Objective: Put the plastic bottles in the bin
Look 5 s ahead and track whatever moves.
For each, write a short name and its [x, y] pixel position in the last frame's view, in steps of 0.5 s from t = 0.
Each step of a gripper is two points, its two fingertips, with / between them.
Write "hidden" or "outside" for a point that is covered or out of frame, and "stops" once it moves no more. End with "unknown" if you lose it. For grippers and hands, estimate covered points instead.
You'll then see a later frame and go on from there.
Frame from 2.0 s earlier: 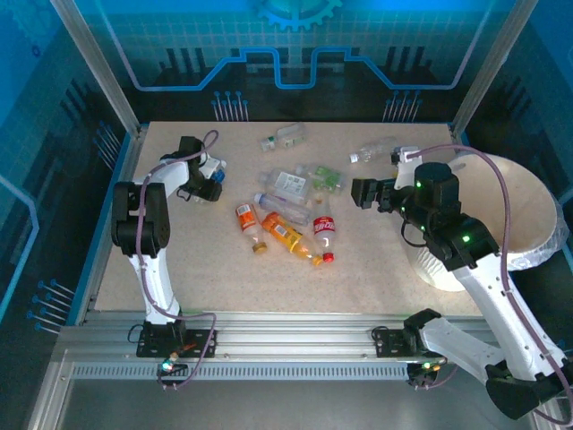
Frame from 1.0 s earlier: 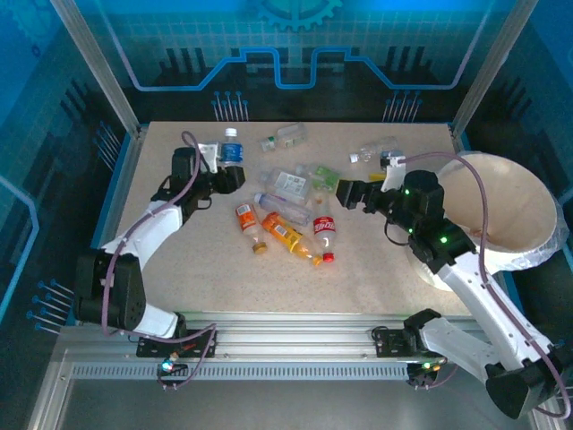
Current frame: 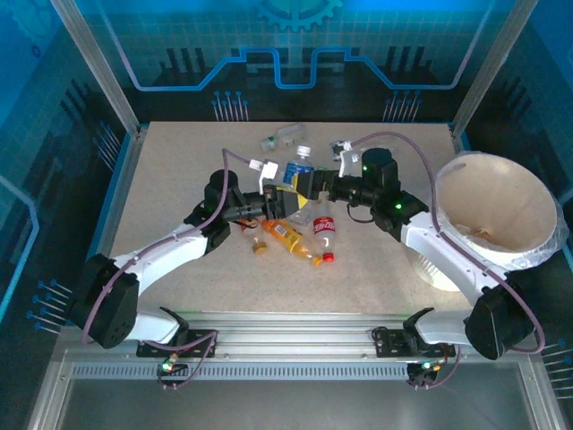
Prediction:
blue-label water bottle: [295, 179] [303, 182] [310, 185] [334, 184] [397, 168] [451, 178] [491, 190] [466, 199] [460, 202] [467, 206] [471, 210]
robot's left gripper: [300, 195]/[306, 198] [309, 201]/[315, 207] [311, 198]/[318, 206] [305, 191]/[318, 200] [284, 184]/[303, 192] [276, 184]/[298, 190] [272, 186]/[295, 191] [272, 188]/[296, 193] [271, 190]/[295, 193] [269, 190]/[294, 193] [253, 191]/[280, 188]
robot's right gripper: [294, 179]/[312, 178] [293, 176]/[306, 176] [297, 175]/[309, 175] [319, 169]/[335, 169] [388, 148]/[407, 152] [465, 142]/[481, 155] [501, 179]/[503, 199] [494, 176]/[486, 205] [497, 169]/[486, 204] [494, 155]/[490, 192] [415, 138]/[441, 153]

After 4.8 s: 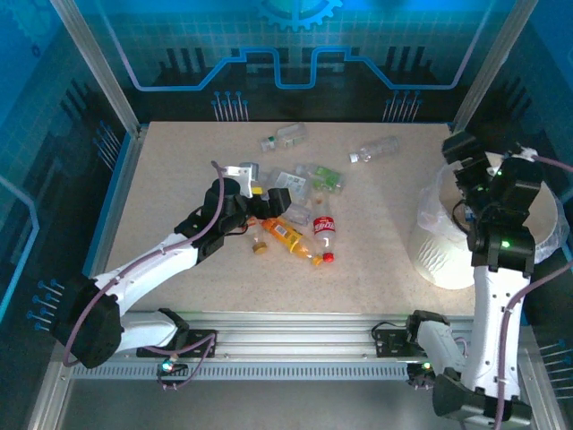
Coca-Cola bottle: [324, 228] [324, 228] [324, 228] [324, 228] [324, 228] [327, 224] [330, 220] [333, 216] [348, 177] [420, 149] [476, 154]
robot's left gripper: [261, 190]/[287, 191] [241, 196]/[267, 188] [230, 206]/[255, 193] [223, 215]/[247, 199] [219, 217]/[244, 201] [219, 218]/[244, 202] [222, 220]/[246, 205] [227, 221]/[251, 206] stops
robot's right gripper: [455, 139]/[469, 169] [355, 171]/[384, 161] [312, 206]/[342, 200] [307, 204]/[335, 202] [312, 199]/[337, 199] [307, 196]/[330, 195] [316, 210]/[335, 208] [320, 190]/[334, 187] [334, 152]/[349, 149] [416, 116]/[434, 116] [502, 110]/[522, 115]

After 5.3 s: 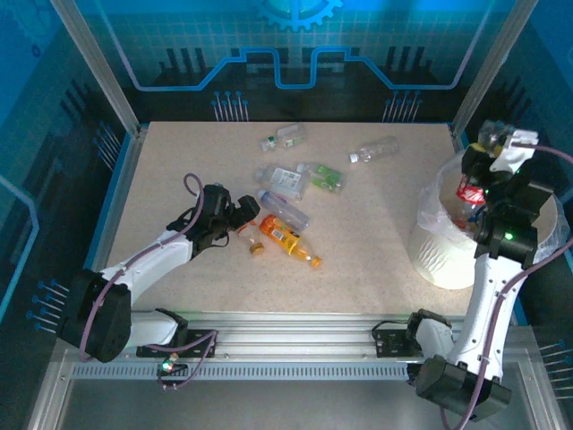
short orange-label bottle: [246, 228] [246, 228] [246, 228] [247, 228] [250, 228] [251, 229] [260, 220] [276, 202] [293, 184] [305, 178] [320, 177]
robot's left gripper: [228, 222]/[252, 207] [228, 223]/[252, 208] [227, 225]/[251, 210] [230, 244]/[252, 232] [239, 254]/[260, 246] [238, 253]/[259, 248] [239, 253]/[251, 251] [251, 240]/[262, 238] [275, 211]/[284, 214] [310, 206]/[314, 212] [315, 211]/[318, 217]
robot's right gripper: [476, 146]/[496, 149] [449, 162]/[481, 165] [444, 164]/[477, 168] [419, 164]/[454, 165] [377, 166]/[410, 155] [342, 174]/[372, 160] [338, 170]/[370, 158] [342, 166]/[375, 155] [327, 171]/[355, 164] [317, 166]/[337, 154] [304, 168]/[318, 158]

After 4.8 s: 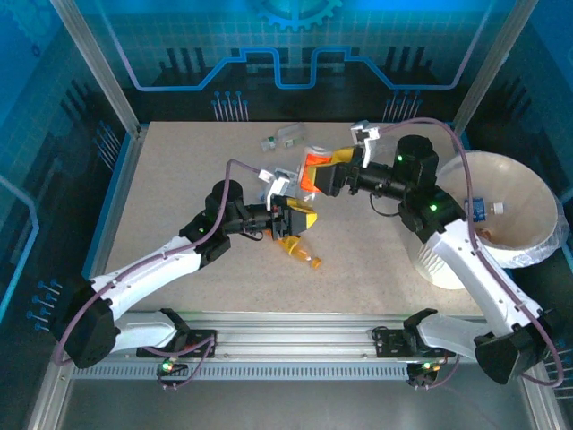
short orange-label bottle: [312, 178] [333, 174] [355, 170] [396, 162] hidden hidden hidden hidden [510, 228] [507, 231] [505, 232]
robot's left gripper: [312, 210]/[316, 216] [315, 211]/[319, 218] [305, 199]/[321, 211] [287, 192]/[310, 200] [270, 191]/[295, 191] [263, 195]/[289, 192] [265, 197]/[291, 192] [265, 198]/[290, 192] [256, 199]/[281, 189] [252, 204]/[277, 192] [246, 209]/[270, 195]
robot's right gripper: [310, 169]/[327, 156] [305, 167]/[315, 161] [336, 158]/[352, 153] [386, 148]/[409, 145] [457, 143]/[484, 149] [506, 182]/[531, 193] [500, 210]/[526, 223] [495, 205]/[530, 225] [468, 174]/[511, 192] [394, 162]/[435, 159] [319, 198]/[349, 179]

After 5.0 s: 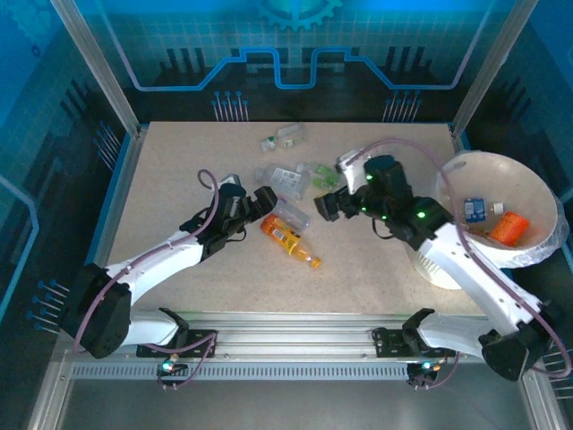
long orange and yellow bottle: [288, 239] [288, 239] [289, 243] [290, 244] [291, 244] [298, 239] [314, 219] [363, 183] [425, 175] [483, 190] [514, 205]
robot's left gripper: [246, 209]/[270, 195] [219, 227]/[240, 205] [203, 240]/[223, 216] [203, 240]/[223, 216] [208, 234]/[228, 211] [222, 223]/[243, 205] [254, 206]/[275, 195] [269, 199]/[288, 190] [277, 202]/[296, 193] stops
robot's right gripper: [320, 197]/[350, 179] [267, 238]/[288, 220] [261, 238]/[281, 223] [260, 247]/[277, 230] [264, 246]/[276, 233] [271, 230]/[283, 217] [286, 207]/[302, 197] [338, 160]/[357, 155] [436, 123]/[462, 124] [518, 144]/[541, 158] [527, 186]/[546, 203]

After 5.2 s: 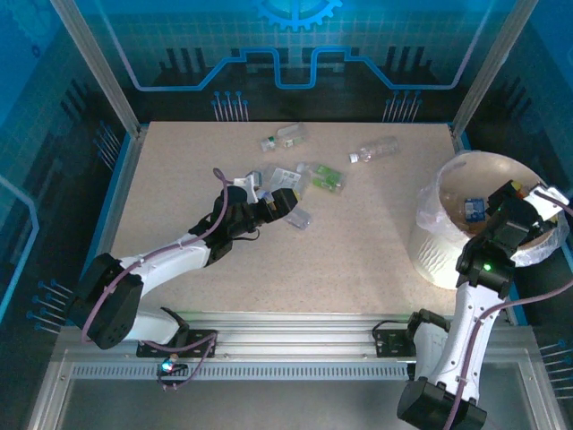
long orange and yellow bottle: [509, 211] [491, 222] [475, 217] hidden hidden hidden hidden hidden [466, 219] stops
clear bluish bottle: [285, 210] [285, 210] [285, 210] [285, 210] [285, 210] [283, 213] [281, 218] [281, 213] [287, 195] [291, 188] [292, 186]
robot's left gripper: [278, 204]/[296, 195] [277, 204]/[296, 195] [266, 212]/[289, 199] [247, 211]/[271, 192] [254, 207]/[275, 190] [257, 213]/[275, 200] [259, 213]/[274, 204] [259, 208]/[272, 200] [269, 178]/[283, 174] [275, 164]/[287, 163] [280, 161]/[290, 162]
robot's right gripper: [520, 187]/[545, 210] [511, 179]/[546, 210] [474, 163]/[510, 184] [414, 159]/[446, 161] [402, 165]/[433, 160] [399, 167]/[430, 162] [386, 172]/[414, 163] [350, 187]/[374, 169] [304, 194]/[326, 178] [285, 203]/[306, 186] [284, 208]/[297, 197]

